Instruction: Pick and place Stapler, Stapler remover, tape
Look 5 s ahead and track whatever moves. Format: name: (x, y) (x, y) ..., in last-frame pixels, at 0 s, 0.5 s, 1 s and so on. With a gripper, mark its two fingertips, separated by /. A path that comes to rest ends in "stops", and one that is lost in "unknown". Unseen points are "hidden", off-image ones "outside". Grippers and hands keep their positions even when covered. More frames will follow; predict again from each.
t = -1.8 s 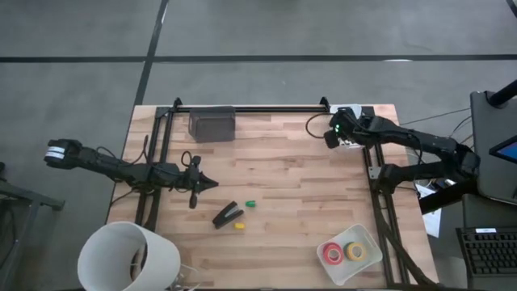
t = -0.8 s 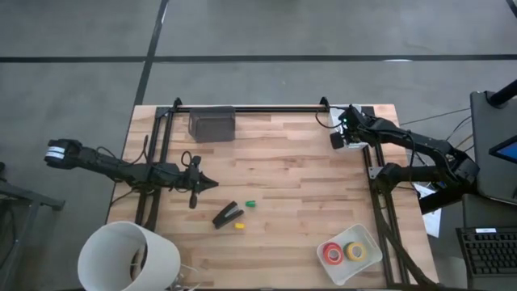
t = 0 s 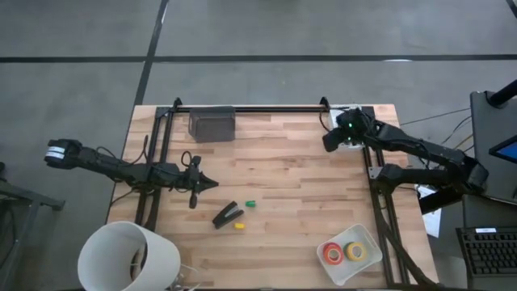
robot's left gripper: (218, 184)/(218, 185) (218, 184)/(218, 185) (218, 184)/(218, 185) (218, 184)/(218, 185) (218, 184)/(218, 185) (218, 184)/(218, 185) (218, 175)/(218, 175) (223, 184)/(225, 188) (233, 198)/(236, 207) (240, 210)/(242, 217) (239, 212)/(240, 215)
robot's right gripper: (329, 133)/(334, 131) (305, 165)/(305, 165) (323, 182)/(323, 182) (335, 176)/(335, 176) (339, 175)/(339, 175) (334, 178)/(334, 178) stops

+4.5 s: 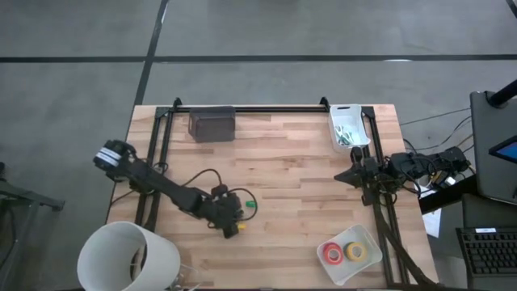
black stapler: (228, 215) (228, 215) (228, 208) (225, 186) (219, 159) (218, 135) (218, 129) stops
robot's left gripper: (240, 210)/(242, 217) (239, 212)/(240, 215) (240, 204)/(241, 206) (237, 181)/(238, 182) (228, 150)/(229, 152) (226, 124)/(228, 126) (227, 122)/(228, 124) (226, 118)/(227, 120) (224, 118)/(225, 120) (223, 118)/(225, 122) (231, 124)/(234, 130)

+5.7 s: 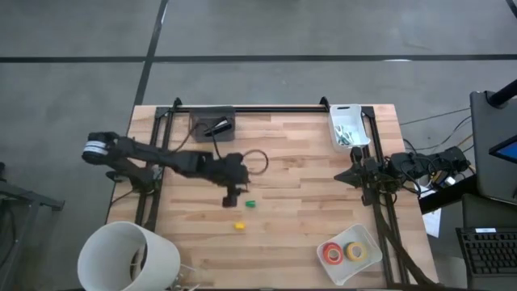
robot's left gripper: (249, 182)/(248, 191) (251, 191)/(250, 203) (253, 199)/(252, 210) (253, 198)/(252, 206) (252, 198)/(252, 202) (243, 162)/(244, 166) (229, 128)/(232, 131) (222, 116)/(225, 119) (222, 121)/(225, 123) stops

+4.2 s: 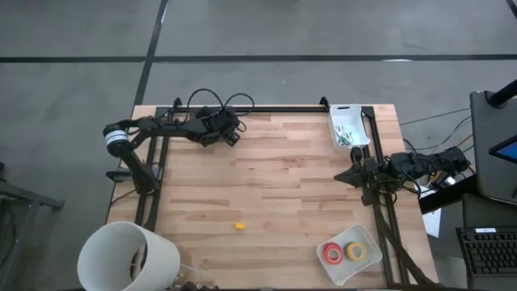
robot's left gripper: (222, 120)/(225, 123) (221, 120)/(226, 125) (220, 116)/(228, 124) (218, 114)/(226, 122) (229, 133)/(234, 144) (234, 157)/(236, 169) (235, 172)/(236, 185) (242, 189)/(242, 202) (242, 212)/(240, 225) (242, 217)/(240, 230) (243, 219)/(241, 230)

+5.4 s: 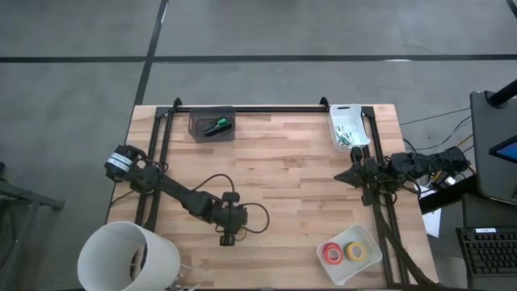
robot's left gripper: (242, 221)/(241, 228) (243, 217)/(243, 221) (241, 184)/(241, 187) (226, 130)/(228, 133) (222, 121)/(224, 124) (223, 127)/(226, 130) (226, 127)/(230, 133) (240, 143)/(240, 143) (247, 173)/(247, 174) (230, 178)/(230, 178) (217, 179)/(217, 179)

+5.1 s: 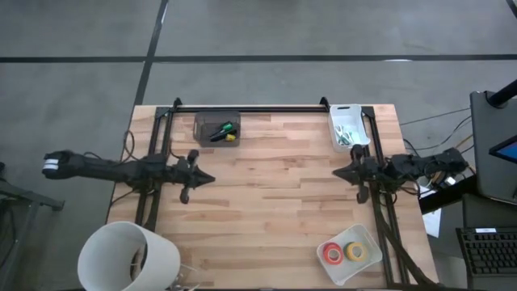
robot's left gripper: (214, 178)/(214, 179) (204, 175)/(204, 176) stops

